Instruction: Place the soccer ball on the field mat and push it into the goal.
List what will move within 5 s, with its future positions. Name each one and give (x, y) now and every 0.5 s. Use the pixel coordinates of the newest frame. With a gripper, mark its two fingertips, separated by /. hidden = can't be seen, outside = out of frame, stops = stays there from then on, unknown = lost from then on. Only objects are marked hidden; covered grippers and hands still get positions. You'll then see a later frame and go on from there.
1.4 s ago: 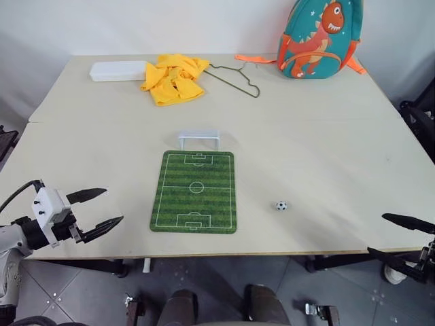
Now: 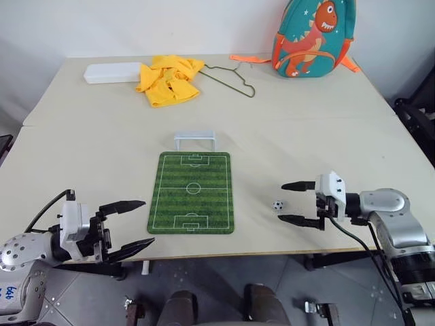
small soccer ball: (278, 205) (265, 206) (215, 212) (186, 229) (181, 225) (181, 223) (183, 223) (182, 223) (183, 223) (180, 206) (177, 186)
left gripper: (146, 202)/(155, 238) (144, 205)/(154, 241) (134, 215)/(145, 251) (129, 223)/(144, 258) (125, 223)/(141, 257) (126, 223)/(142, 257) (125, 224)/(141, 258) (121, 225)/(135, 259) stops
right gripper: (281, 187)/(277, 217) (257, 200)/(257, 211) (206, 206)/(207, 219) (175, 224)/(177, 236) (173, 220)/(174, 232) (173, 215)/(174, 232) (181, 197)/(184, 225) (222, 228)/(223, 238) (195, 239)/(195, 243) (184, 219)/(184, 222) (181, 193)/(181, 196)

